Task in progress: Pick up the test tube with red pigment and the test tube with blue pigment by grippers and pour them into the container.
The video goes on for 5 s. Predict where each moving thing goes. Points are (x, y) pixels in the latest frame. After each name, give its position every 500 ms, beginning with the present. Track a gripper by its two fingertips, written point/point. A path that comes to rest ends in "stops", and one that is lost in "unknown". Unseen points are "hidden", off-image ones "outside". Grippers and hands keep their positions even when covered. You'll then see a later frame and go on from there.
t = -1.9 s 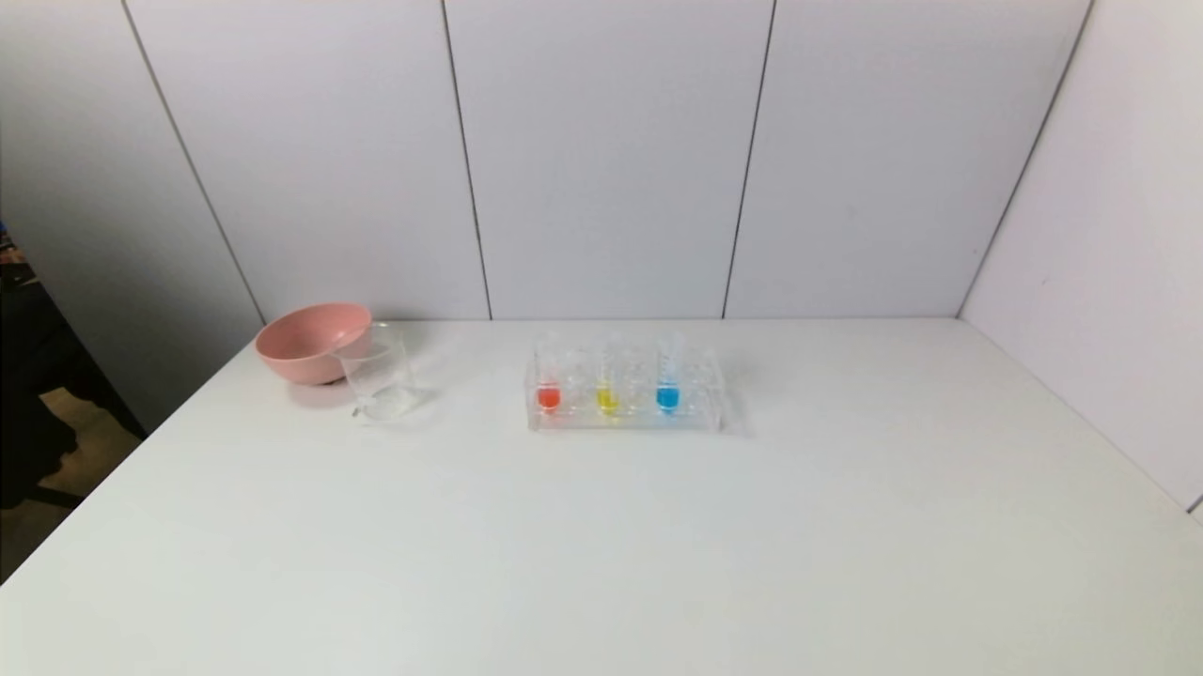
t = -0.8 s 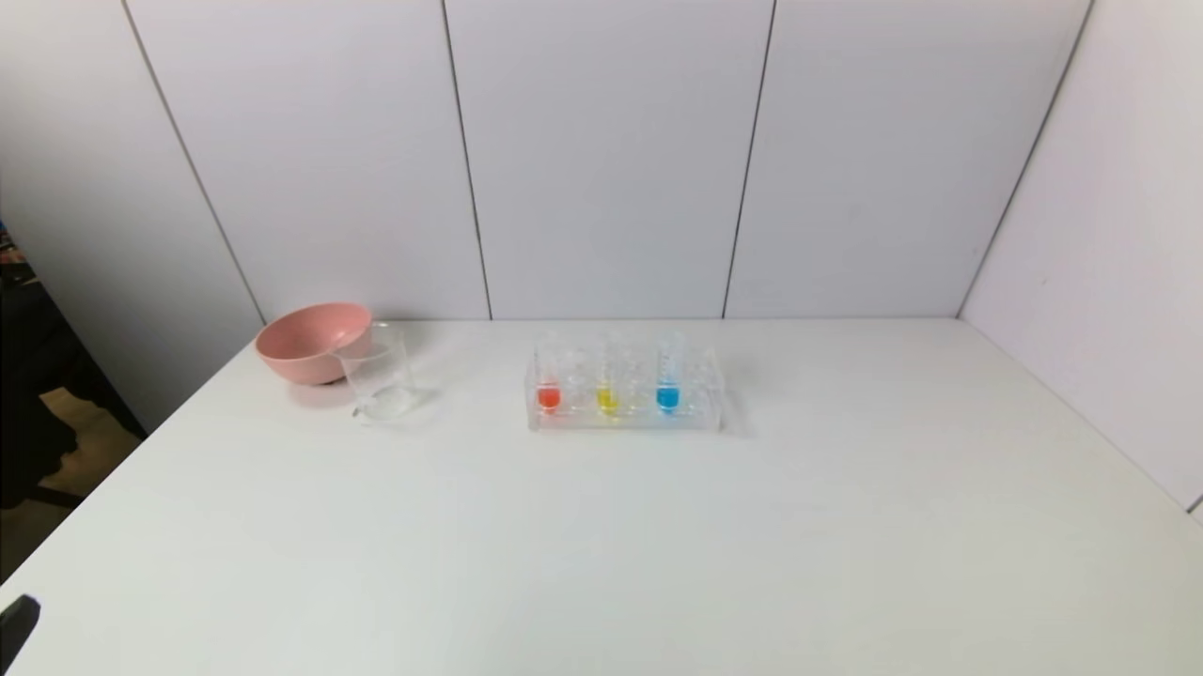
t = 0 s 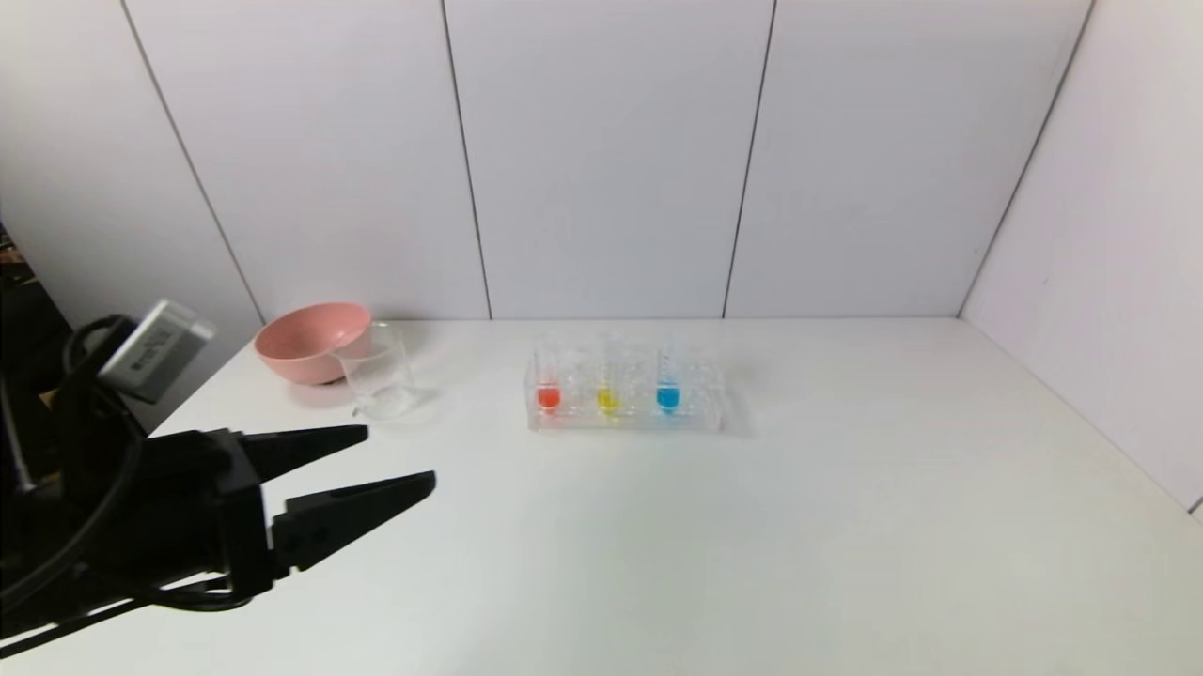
test tube with red pigment: (549, 376) hidden hidden hidden hidden hidden hidden hidden hidden hidden (418, 325)
robot's left gripper: (368, 436)/(428, 474) (494, 397)/(582, 414) (488, 378)/(574, 380) (497, 359)/(576, 357) (502, 359)/(579, 356) (516, 359)/(565, 357) (532, 358)/(550, 358) (528, 330)/(546, 330) (522, 294)/(541, 293) (528, 294)/(547, 295) (408, 308)/(424, 311)

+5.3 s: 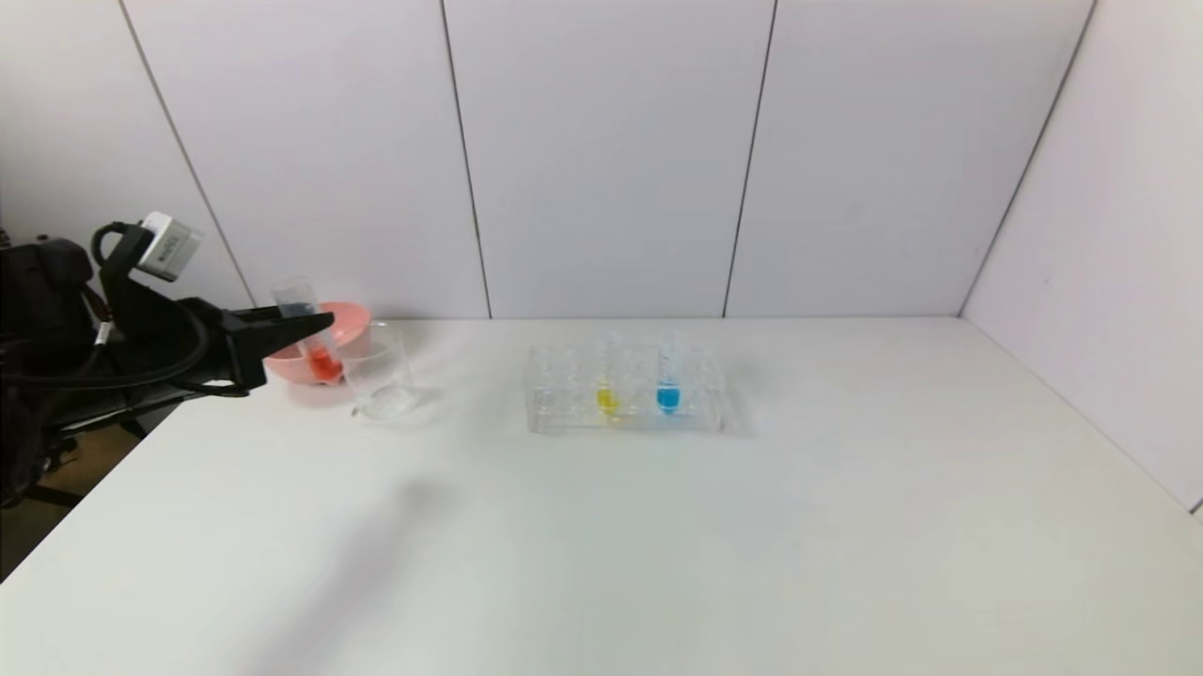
test tube with red pigment: (310, 330) (306, 328) (302, 325) (298, 324) (282, 337) (287, 335) (298, 328) stops
robot's left gripper: (307, 314)/(318, 319) (244, 317)/(254, 323) (266, 283)/(275, 287) (303, 308)/(313, 310) (291, 326)/(300, 333) (294, 316)/(302, 328) (314, 316)/(320, 330) (319, 315)/(323, 330) (321, 313)/(324, 329) (317, 309)/(320, 326) (307, 309)/(309, 326)

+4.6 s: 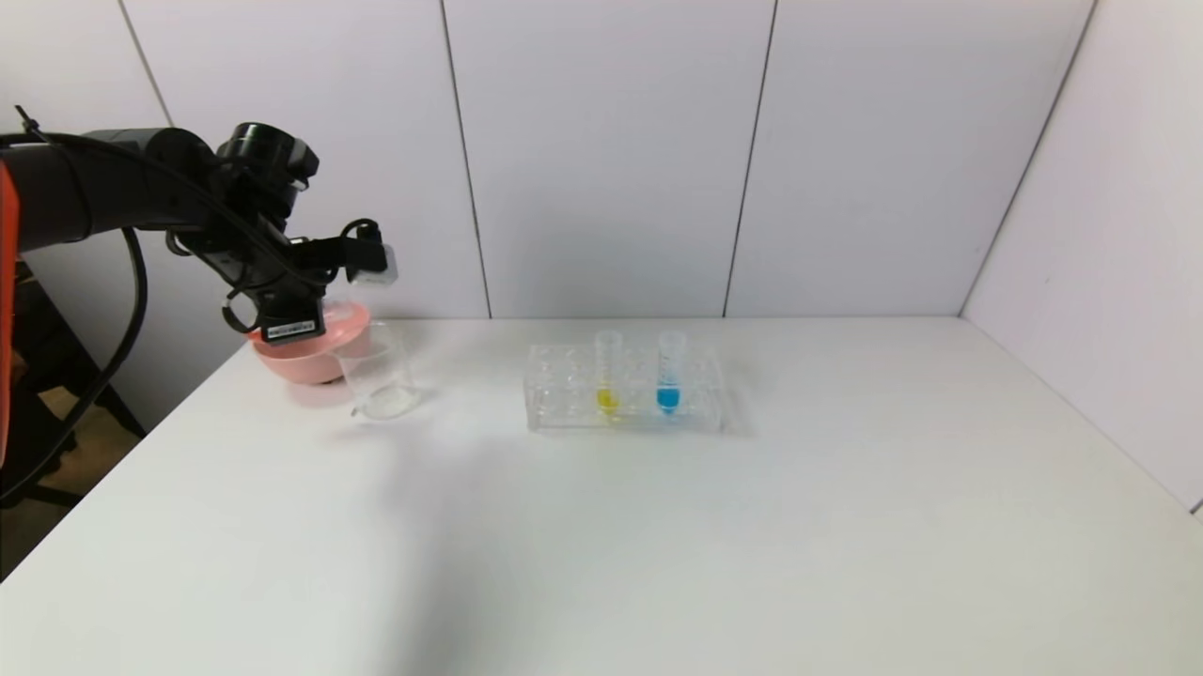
test tube with red pigment: (295, 319) (290, 323) (282, 326) (285, 324) (299, 316) (314, 306) (312, 307) (292, 308) (216, 307) (245, 297) (278, 304)
robot's left gripper: (316, 308)/(318, 325) (303, 311)/(305, 328) (293, 319)/(294, 336) (301, 315)/(301, 332) (312, 308)/(310, 326) (328, 293)/(333, 309) (332, 259)/(350, 265) (284, 296)/(305, 297) (206, 292)/(231, 290) (244, 279)/(265, 277) (278, 286)/(296, 284)

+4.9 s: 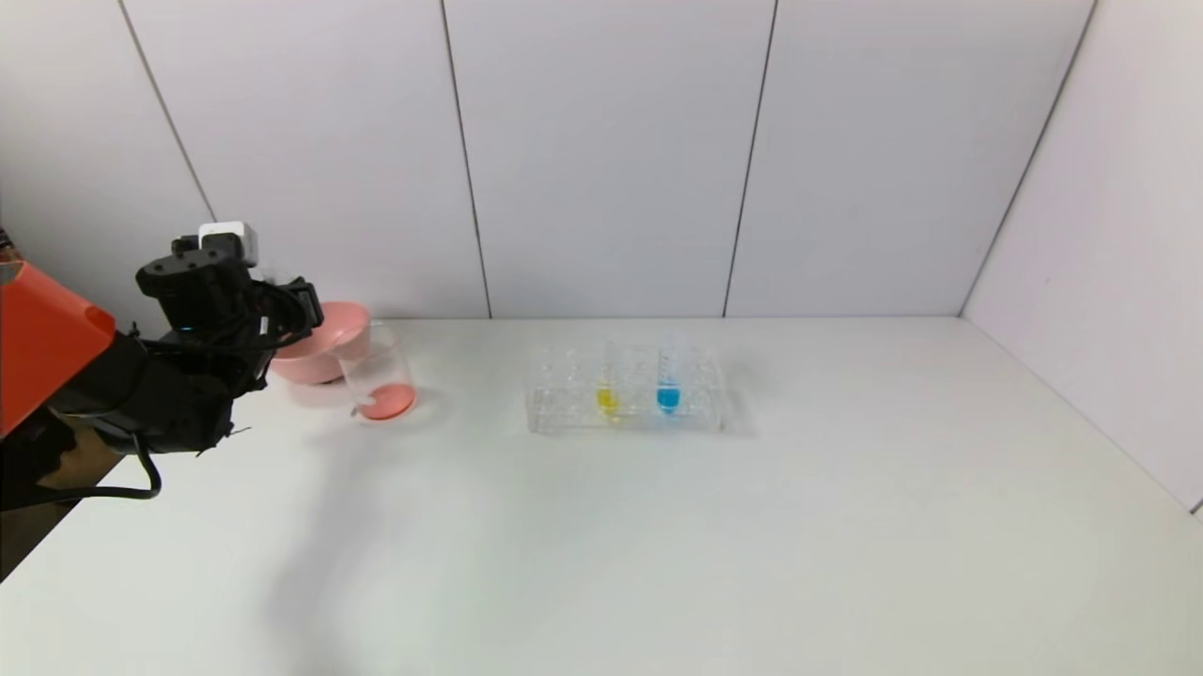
test tube with red pigment: (278, 304) hidden hidden (320, 349) stops
robot's left gripper: (276, 285)/(295, 283) (273, 292)/(309, 288) (262, 287)/(339, 280) (328, 301)/(378, 314) (476, 364)/(509, 407) (611, 377)/(702, 411) (618, 362)/(709, 369) (642, 362)/(727, 364) (630, 353)/(706, 351) (631, 348)/(706, 345) (650, 346)/(689, 345)

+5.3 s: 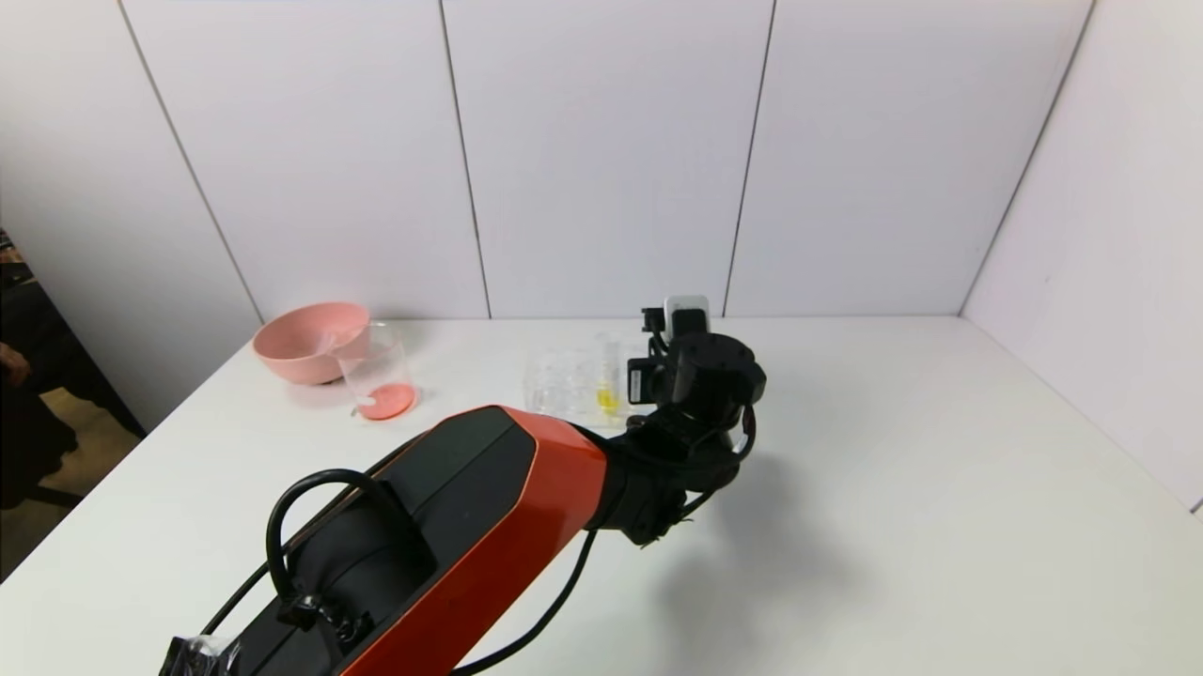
test tube with blue pigment: hidden hidden hidden hidden hidden (477, 363) (275, 364) (180, 373) (223, 343) (256, 325) (273, 322)
robot's left gripper: (660, 343)/(679, 342) (662, 333)/(681, 332) (671, 293)/(692, 292) (673, 292)/(695, 291) (666, 337)/(688, 344) (493, 321)/(507, 331) (277, 329)/(285, 340) (201, 341)/(206, 352) (240, 317)/(247, 322) (282, 295)/(290, 300) (297, 290)/(305, 297)

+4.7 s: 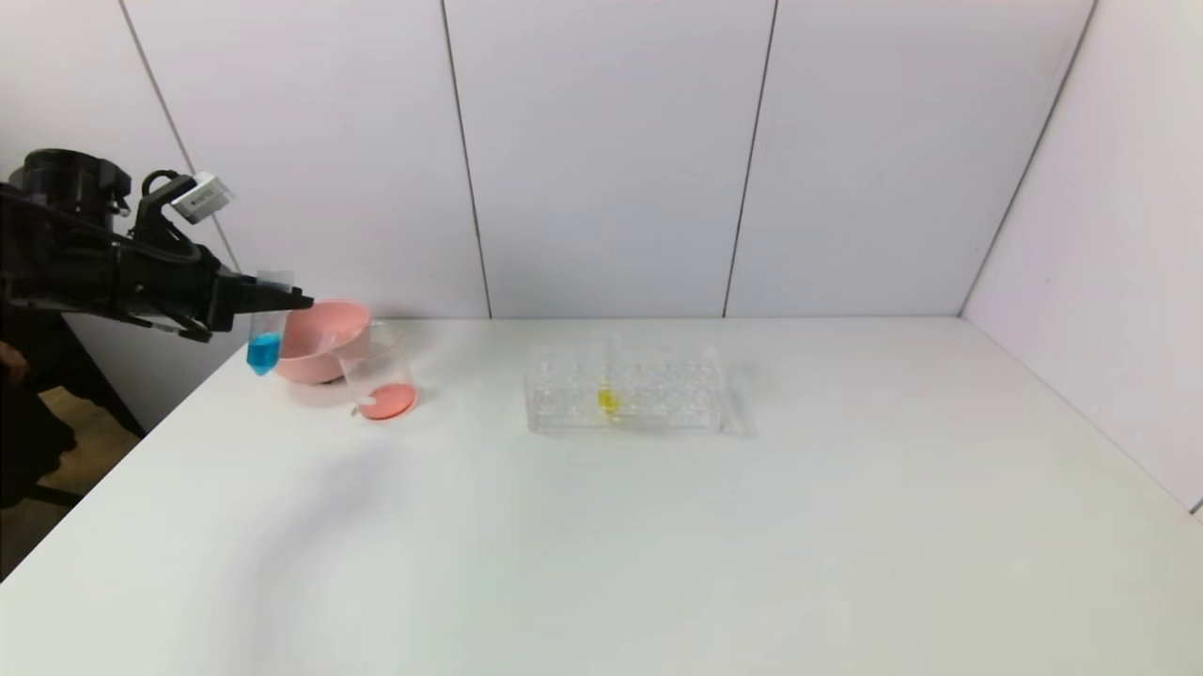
robot's left gripper: (293, 294)/(301, 300) (309, 308)/(316, 317) (317, 307)/(324, 320) (316, 302)/(323, 317) (325, 302)/(331, 318) (331, 299)/(336, 315) (317, 308)/(321, 325) (316, 313)/(319, 330) stops

